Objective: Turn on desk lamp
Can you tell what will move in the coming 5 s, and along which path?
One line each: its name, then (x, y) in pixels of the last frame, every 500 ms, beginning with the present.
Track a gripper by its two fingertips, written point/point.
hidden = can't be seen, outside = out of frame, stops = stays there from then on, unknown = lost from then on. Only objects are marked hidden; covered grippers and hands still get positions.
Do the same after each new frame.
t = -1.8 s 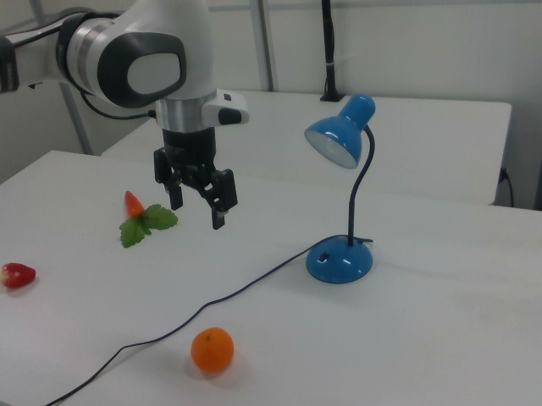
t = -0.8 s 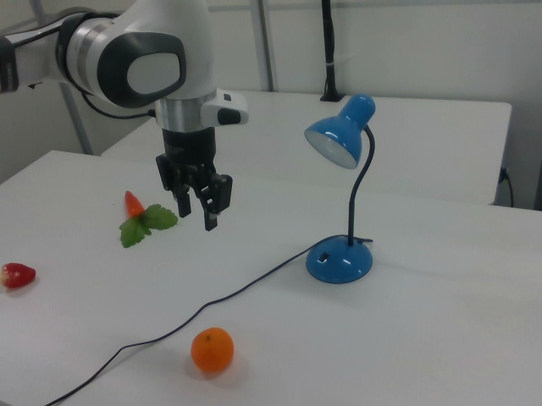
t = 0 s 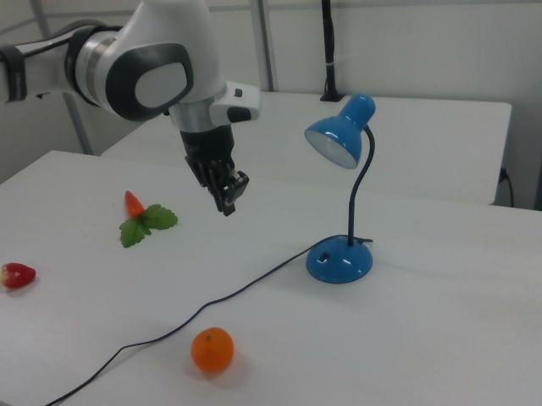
gripper: (230, 214)/(225, 211) (259, 219)/(255, 215) (284, 236)/(281, 232) (292, 247)/(289, 244) (306, 242)/(303, 239) (321, 241)/(318, 238) (323, 246)/(320, 242) (324, 251)/(322, 249) (323, 256)/(323, 256) (325, 255)/(324, 255) (331, 251)/(331, 250)

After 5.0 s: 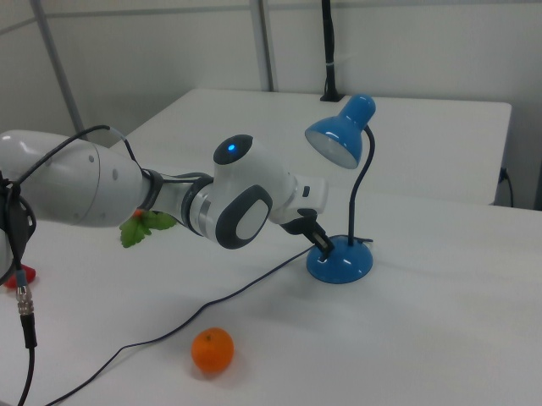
gripper: (331, 251)/(331, 250) (331, 252)/(330, 251) (330, 252)/(330, 252) (329, 252)/(329, 252) (329, 253)/(329, 253) (329, 253)/(329, 253) (330, 254)/(329, 253) (332, 252)/(331, 252) (316, 241)/(316, 241) (267, 245)/(267, 245) (225, 237)/(210, 228)

